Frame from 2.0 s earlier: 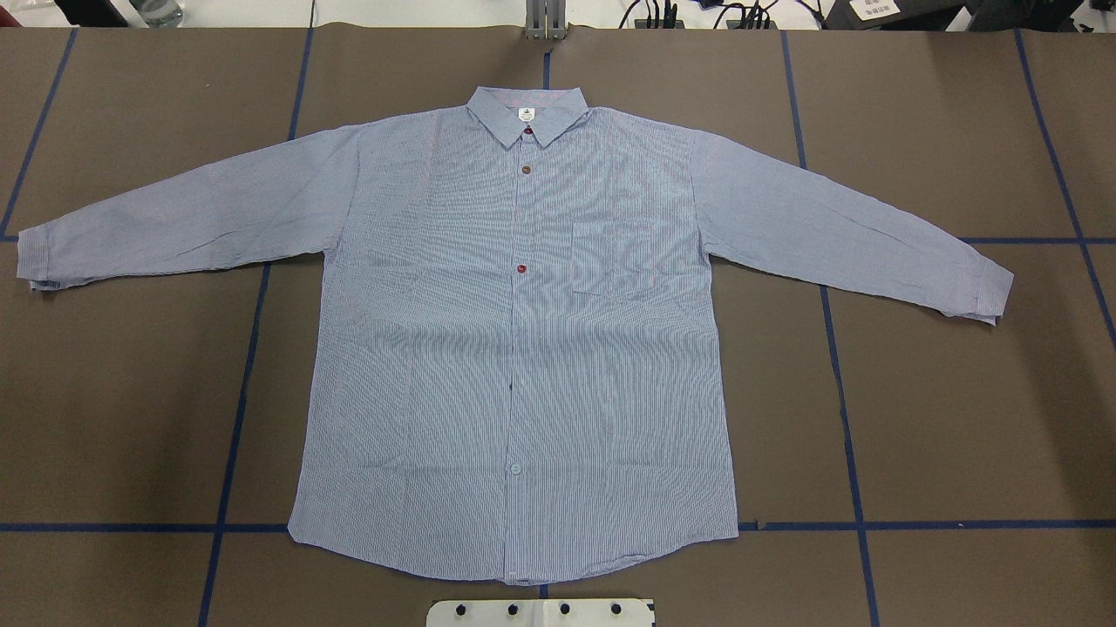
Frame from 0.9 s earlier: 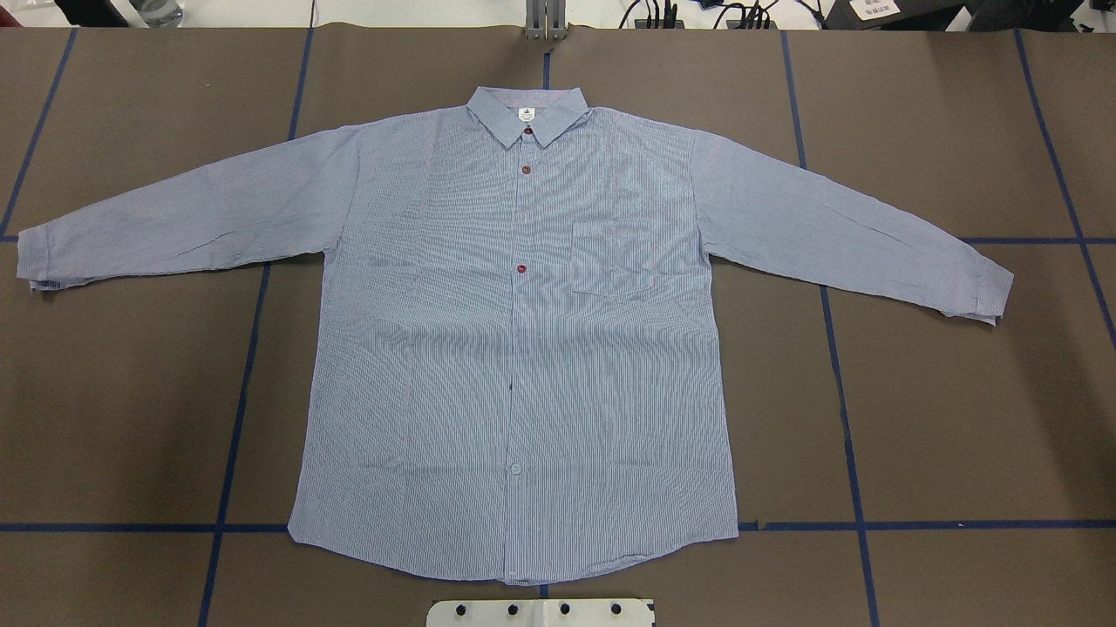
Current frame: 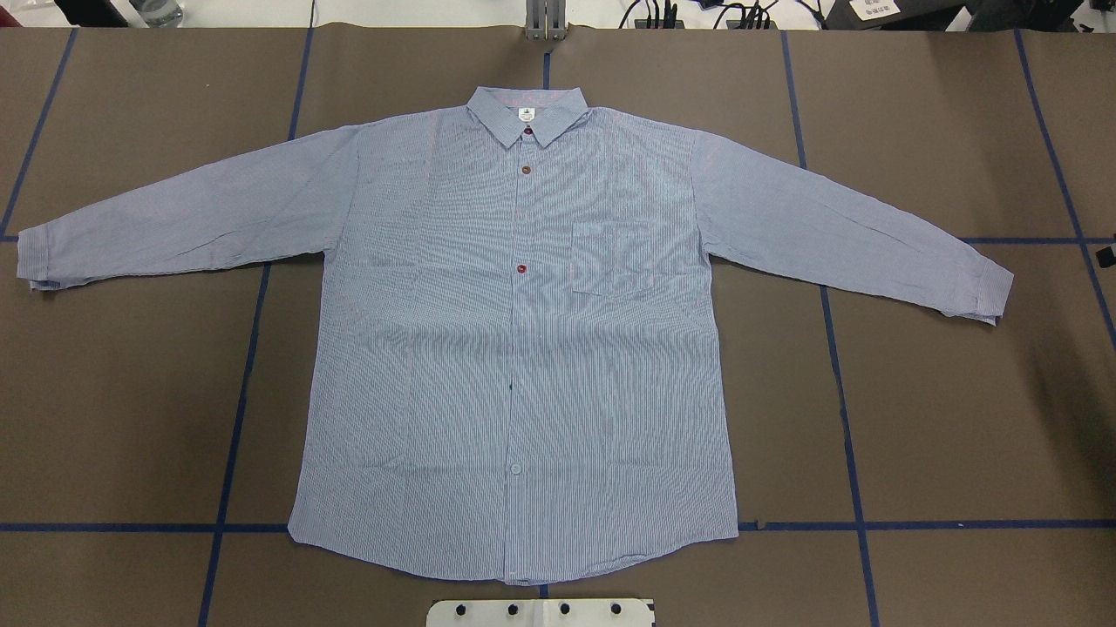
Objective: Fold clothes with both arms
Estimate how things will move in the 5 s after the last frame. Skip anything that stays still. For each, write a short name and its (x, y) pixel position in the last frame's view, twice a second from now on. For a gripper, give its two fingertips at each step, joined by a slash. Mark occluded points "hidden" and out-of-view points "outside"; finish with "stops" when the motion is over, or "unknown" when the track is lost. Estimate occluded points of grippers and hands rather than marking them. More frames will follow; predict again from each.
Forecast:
robot's right gripper: (1084, 267)/outside (1015, 288)/(1073, 289) (984, 300)/(1042, 302) (972, 308)/(1025, 308) (975, 311)/(1015, 311) (983, 312)/(1005, 312) stops

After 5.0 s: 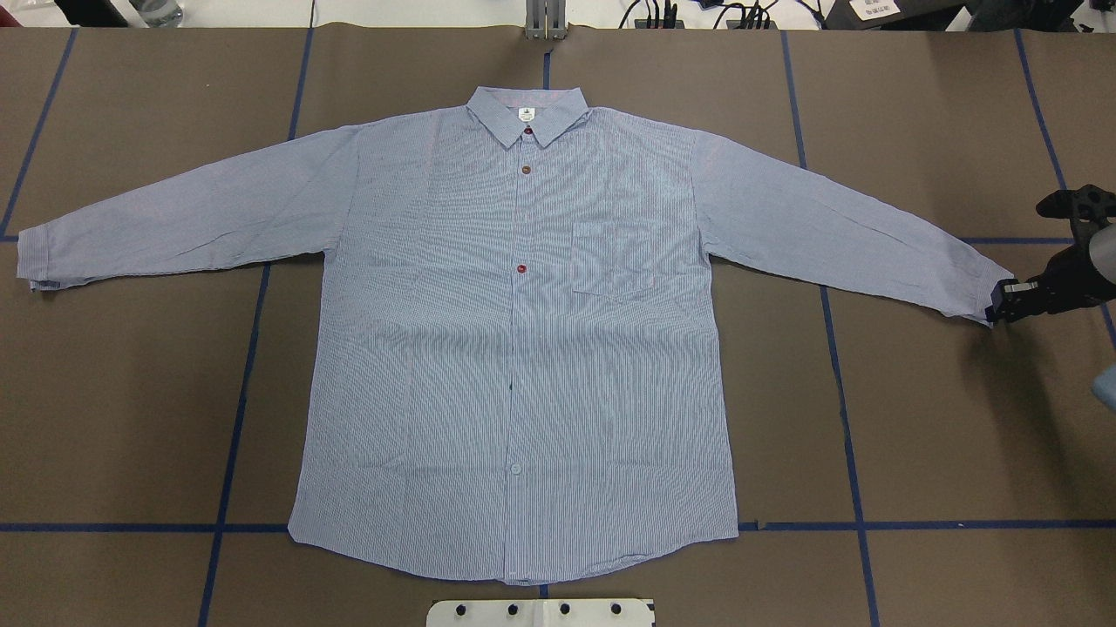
robot's right gripper: (989, 316)/(1007, 316) (997, 316)/(997, 316) (997, 305)/(997, 305) (1010, 294)/(1010, 294) (991, 301)/(1000, 301) (972, 305)/(1012, 307) (975, 313)/(1011, 315) (979, 316)/(1014, 318) (979, 318)/(1014, 320) (980, 320)/(1012, 321) (993, 319)/(1002, 319)

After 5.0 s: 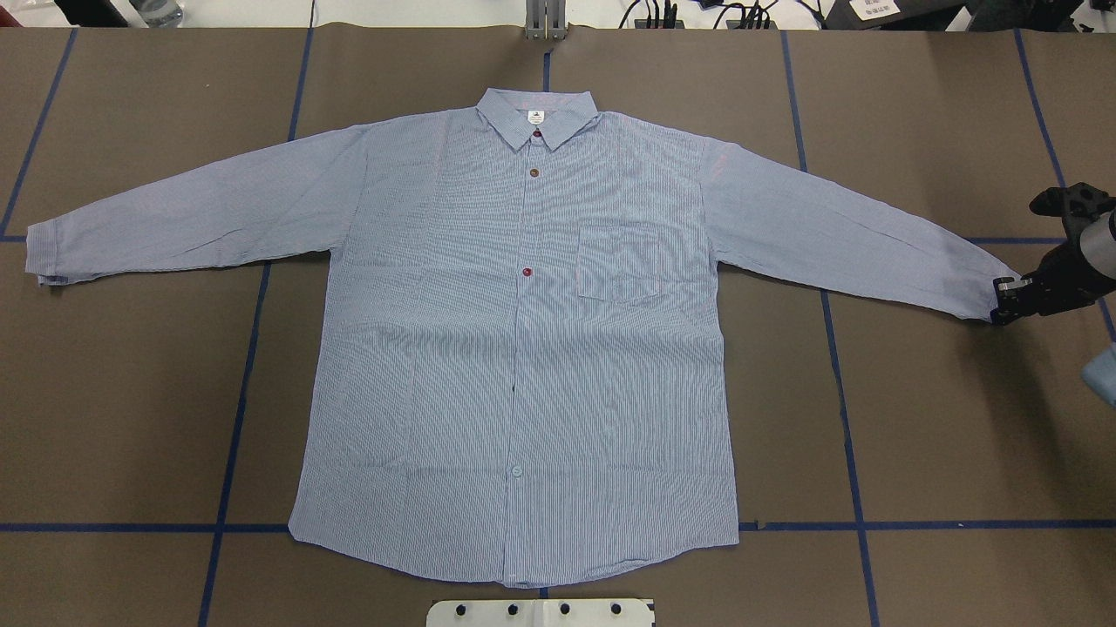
light blue striped shirt: (523, 322) (523, 321) (520, 319) (498, 325) (486, 329) stops
robot's right gripper: (992, 319)/(1002, 320) (1001, 302)/(1004, 302) (951, 245)/(953, 244) (769, 172)/(771, 171) (582, 133)/(585, 132) (512, 139)/(515, 138) (486, 181)/(489, 180) (460, 207)/(462, 206) (448, 216)/(450, 215) (385, 212)/(410, 199) (358, 222)/(418, 191)

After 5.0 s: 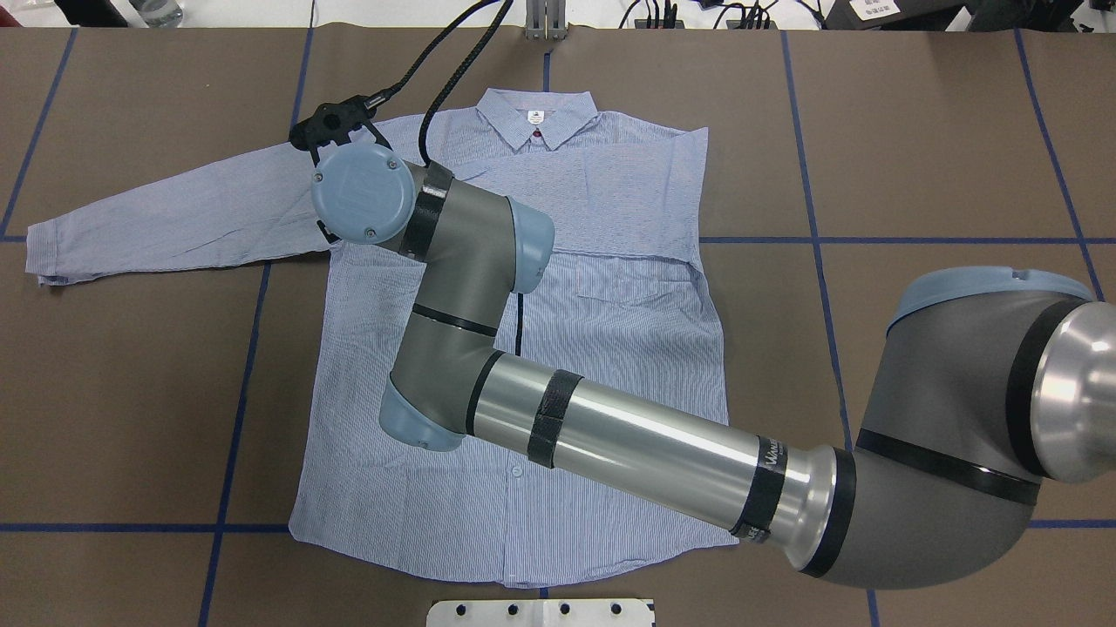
robot's left gripper: outside outside outside outside outside/(35, 214) outside/(47, 222) (7, 231)/(48, 230) (19, 235)/(45, 234) (31, 235)/(38, 234) (51, 215)/(52, 214) (106, 143)/(107, 143)
robot's right gripper: (358, 222)/(418, 191) (413, 216)/(480, 187) (569, 227)/(641, 206) (650, 246)/(725, 230) (661, 246)/(736, 231) (662, 244)/(737, 229) (662, 244)/(737, 229) (662, 243)/(737, 228) (664, 239)/(739, 224) (671, 232)/(747, 218) (722, 226)/(798, 217)

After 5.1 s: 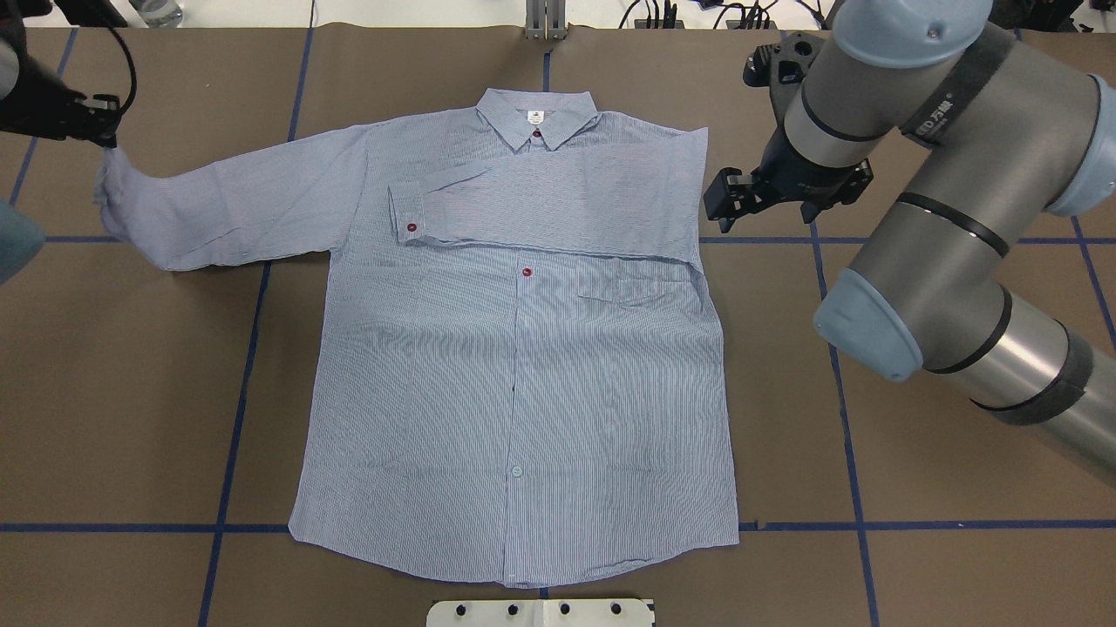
light blue striped shirt: (488, 331) (499, 336) (510, 340) (517, 344) stops
robot's left gripper: (131, 120)/(132, 120) (288, 92)/(289, 92) (456, 88)/(457, 88) (530, 91)/(531, 91) (572, 137)/(572, 136) (603, 212)/(603, 211) (642, 280)/(665, 271) (608, 284)/(667, 259) (500, 278)/(559, 254) (389, 279)/(455, 263) (319, 281)/(386, 264)
robot's right gripper: (745, 229)/(821, 219) (848, 227)/(924, 210) (883, 220)/(958, 203) (886, 219)/(961, 203) (886, 219)/(962, 203) (887, 221)/(963, 206) (887, 219)/(963, 204) (875, 216)/(949, 201) (829, 251)/(896, 242) (761, 338)/(827, 335) (711, 445)/(780, 447)

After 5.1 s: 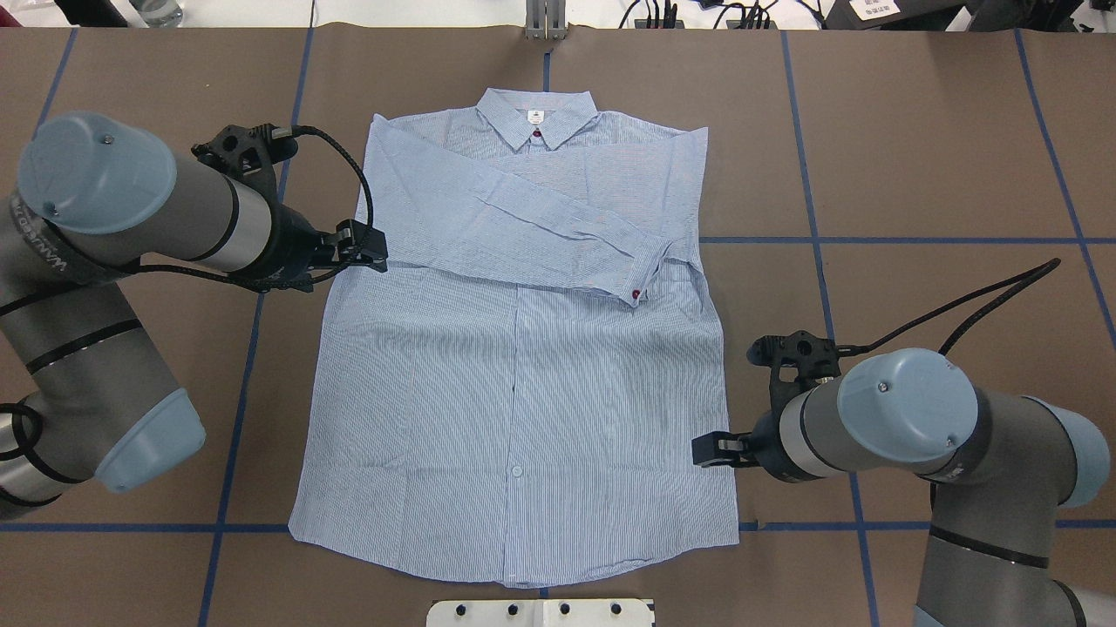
robot's left gripper: (313, 282)/(380, 265) (310, 284)/(377, 267) (312, 288)/(380, 272) (315, 290)/(382, 273) (316, 290)/(383, 274) (317, 290)/(384, 273) (316, 290)/(383, 274) (316, 290)/(383, 273) (311, 291)/(378, 275) (272, 332)/(339, 316) (277, 450)/(342, 430)
robot's right gripper: (705, 462)/(774, 464) (692, 509)/(762, 510) (692, 523)/(761, 523) (696, 529)/(762, 528) (700, 536)/(757, 535) (709, 539)/(746, 539) (714, 540)/(744, 539) (725, 539)/(733, 539) (725, 533)/(725, 533) (715, 513)/(716, 513) (696, 501)/(697, 501)

